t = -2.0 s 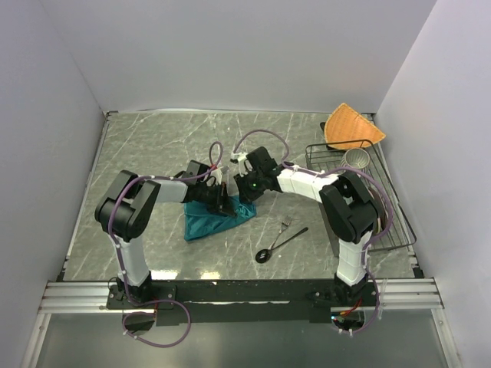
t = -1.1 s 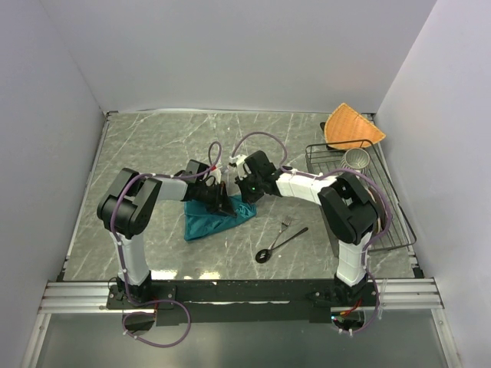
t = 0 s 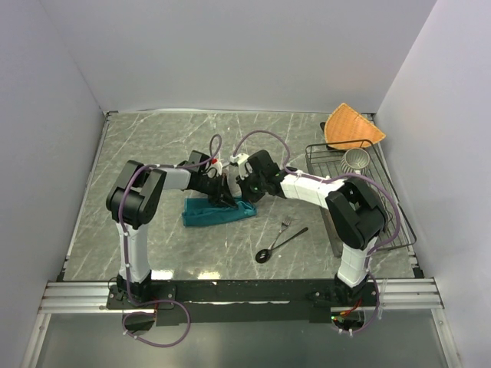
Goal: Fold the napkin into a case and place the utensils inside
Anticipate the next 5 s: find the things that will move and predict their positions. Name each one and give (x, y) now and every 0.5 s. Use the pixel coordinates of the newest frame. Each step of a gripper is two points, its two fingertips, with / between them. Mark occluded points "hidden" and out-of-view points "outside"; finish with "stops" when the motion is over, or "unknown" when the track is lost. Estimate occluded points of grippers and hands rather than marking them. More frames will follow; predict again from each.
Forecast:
teal napkin: (217, 211) (218, 210) (220, 208) (222, 204) stops
robot's left gripper: (237, 207)/(237, 207) (241, 201)/(241, 201) (241, 204)/(241, 204) (243, 200)/(243, 200) (241, 198)/(242, 198) (221, 191)/(225, 189) (227, 202)/(228, 201) (229, 193)/(229, 193) (227, 198)/(227, 198) stops
robot's right gripper: (243, 199)/(243, 199) (242, 199)/(242, 199) (242, 199)/(242, 199) (243, 198)/(243, 198) (244, 199)/(244, 199) (243, 198)/(243, 198) (243, 198)/(243, 198) (243, 198)/(243, 198) (243, 196)/(244, 195) (243, 194)/(249, 188) (243, 197)/(248, 191)

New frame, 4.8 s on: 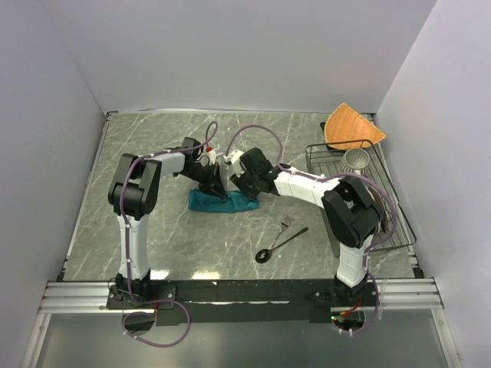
robot's left gripper: (227, 198)/(227, 198) (227, 198)/(227, 198) (227, 197)/(227, 197) (222, 195)/(226, 193) (197, 186)/(203, 186) (203, 191)/(209, 193) (211, 194)/(211, 194) (212, 194)/(212, 194) (213, 189)/(213, 189) (212, 191)/(212, 191) (211, 193)/(211, 193)
robot's right gripper: (243, 195)/(249, 189) (244, 194)/(247, 189) (245, 193)/(245, 192) (243, 194)/(243, 194) (243, 194)/(243, 194) (243, 194)/(243, 194) (243, 194)/(243, 194) (242, 195)/(242, 195) (240, 194)/(240, 194) (239, 192)/(240, 189) (234, 189)/(240, 174)

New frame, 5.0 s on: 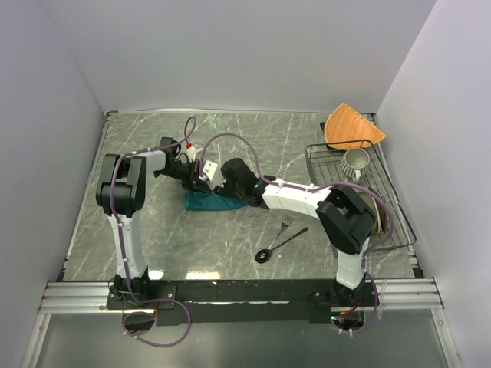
robot's left gripper: (211, 193)/(211, 193) (211, 193)/(211, 193) (210, 193)/(210, 193) (203, 195)/(206, 194) (200, 185)/(201, 185) (209, 198)/(209, 198) stops
robot's right gripper: (234, 189)/(240, 174) (236, 190)/(243, 178) (244, 187)/(245, 184) (243, 184)/(243, 184) (245, 184)/(245, 184) (244, 186)/(245, 183) (238, 190)/(244, 179) (248, 176)/(250, 174) (242, 184)/(244, 183) (242, 189)/(246, 189) (232, 168)/(240, 157)

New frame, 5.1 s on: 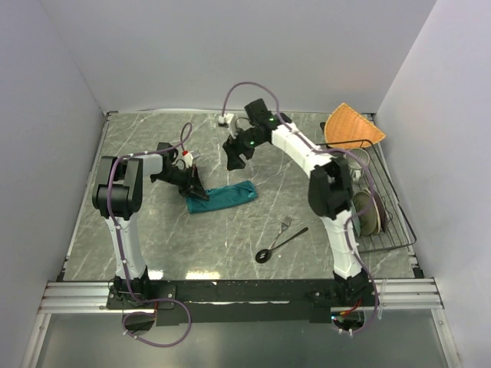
teal napkin: (221, 197) (221, 197) (221, 197) (221, 197) (223, 198) (223, 191) (222, 181) (220, 176) (219, 186) (219, 192) (219, 192)
robot's left gripper: (208, 198)/(208, 198) (208, 198)/(208, 198) (208, 198)/(208, 198) (208, 198)/(208, 198) (207, 197)/(210, 195) (180, 170)/(186, 169) (171, 170)/(178, 168) (168, 171)/(175, 170) (168, 175)/(175, 174) (168, 177)/(174, 176) (175, 179)/(182, 179)
robot's right gripper: (228, 170)/(234, 157) (227, 192)/(232, 177) (225, 192)/(229, 183) (226, 193)/(227, 190) (227, 194)/(227, 194) (229, 186)/(229, 186) (228, 168)/(228, 168) (225, 174)/(225, 174) (224, 190)/(224, 190) (223, 206)/(225, 190) (216, 213)/(219, 188)

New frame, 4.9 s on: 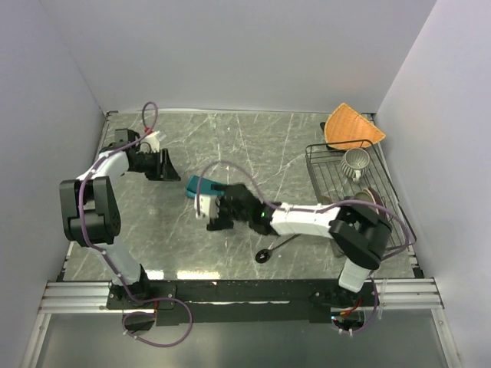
teal napkin: (219, 192) (219, 193) (219, 195) (219, 197) (218, 200) (218, 202) (218, 202) (219, 203) (215, 202) stops
robot's left gripper: (173, 179)/(180, 179) (185, 180)/(191, 180) (189, 183)/(193, 183) (189, 191)/(189, 191) (187, 191)/(187, 191) (185, 203)/(185, 203) (172, 189)/(176, 190) (190, 211)/(190, 211) (193, 197)/(194, 197) (200, 189)/(203, 189) (175, 156)/(186, 160)
robot's right gripper: (216, 215)/(220, 190) (233, 189)/(240, 180) (237, 209)/(244, 202) (236, 211)/(243, 205) (236, 211)/(243, 205) (237, 211)/(243, 205) (232, 208)/(244, 198) (242, 196)/(251, 192) (237, 219)/(246, 214) (214, 236)/(225, 228) (258, 209)/(267, 188)

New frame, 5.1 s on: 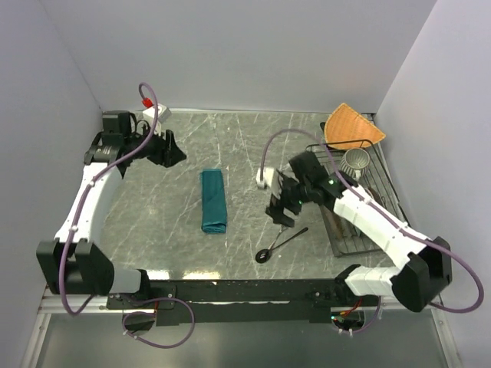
black spoon: (279, 246) (279, 246) (267, 213) (254, 180) (242, 147) (235, 141) (232, 140) (232, 138) (228, 141) (219, 149) (209, 158)
robot's left gripper: (175, 150)/(186, 156) (176, 172)/(187, 177) (176, 175)/(186, 180) (175, 161)/(187, 167) (188, 123)/(196, 127) (220, 126)/(223, 127) (230, 130)/(231, 130) (233, 132)/(233, 132) (227, 114)/(227, 114) (209, 144)/(209, 144) (208, 150)/(208, 150)
robot's right gripper: (273, 221)/(278, 197) (293, 248)/(291, 230) (284, 245)/(283, 238) (272, 222)/(272, 222) (245, 152)/(245, 152) (235, 143)/(235, 143) (231, 149)/(231, 149) (231, 151)/(231, 151) (240, 152)/(253, 147) (252, 175)/(266, 166) (253, 179)/(266, 171)

